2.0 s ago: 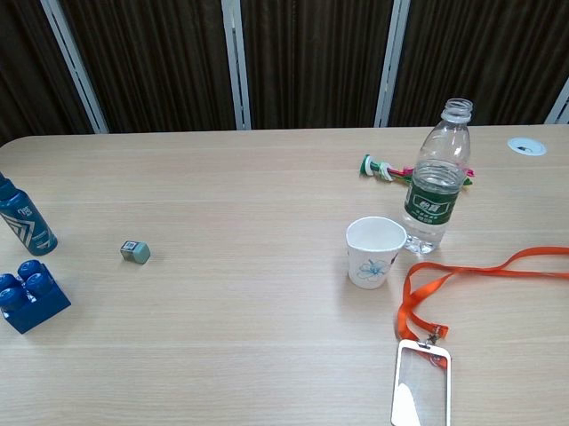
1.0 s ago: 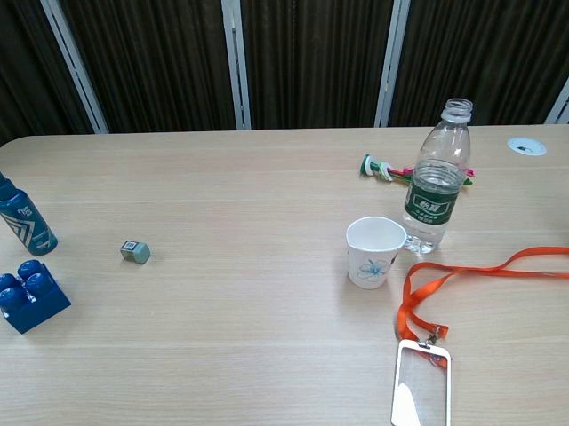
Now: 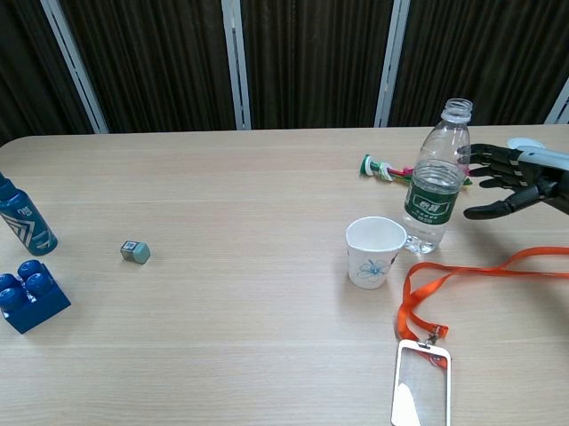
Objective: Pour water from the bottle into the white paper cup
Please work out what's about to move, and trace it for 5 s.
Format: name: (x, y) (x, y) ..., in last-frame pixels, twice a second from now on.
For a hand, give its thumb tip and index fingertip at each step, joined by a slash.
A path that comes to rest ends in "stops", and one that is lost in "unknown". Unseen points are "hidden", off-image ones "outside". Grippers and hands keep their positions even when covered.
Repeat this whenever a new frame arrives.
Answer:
clear plastic water bottle with green label: (436, 184) (436, 184) (436, 184) (435, 184) (437, 177) (458, 150) (484, 152) (462, 187) (454, 198) (457, 198) (459, 196)
black and silver robot hand: (465, 214)/(457, 151) (434, 212)/(431, 149) (416, 206)/(419, 147) (406, 206)/(406, 156) (408, 194)/(404, 166) (430, 170)/(423, 149) (460, 177)/(446, 148) (449, 213)/(431, 167) (446, 223)/(424, 175) (454, 222)/(427, 176) (458, 219)/(430, 174)

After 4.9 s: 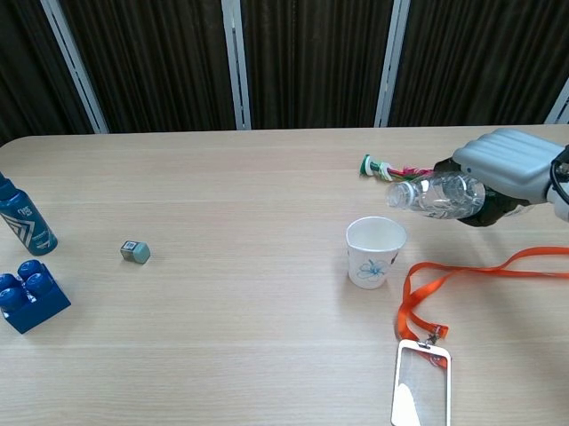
clear plastic water bottle with green label: (459, 196) (458, 194) (458, 193) (459, 192) (461, 189) (462, 184) (463, 183) (464, 186) (465, 185) (468, 159) (473, 132)
black and silver robot hand: (458, 219)/(430, 174) (460, 217)/(430, 173) (464, 215)/(433, 171) (467, 213)/(435, 170) (469, 210)/(437, 168) (471, 206)/(439, 164) (472, 206)/(440, 163) (473, 208)/(441, 165) (465, 207)/(439, 163) (452, 182)/(438, 150) (445, 152)/(441, 136)

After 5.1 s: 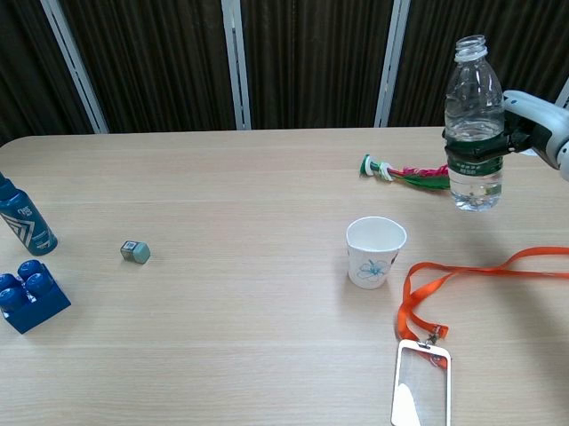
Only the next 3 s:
clear plastic water bottle with green label: (474, 130) (461, 143) (459, 158) (463, 164) (474, 168) (473, 173) (474, 175)
black and silver robot hand: (445, 149)/(443, 134) (433, 158)/(432, 143) (433, 172)/(431, 157) (437, 176)/(432, 153) (445, 180)/(442, 151) (450, 188)/(456, 145) (458, 196)/(476, 138)

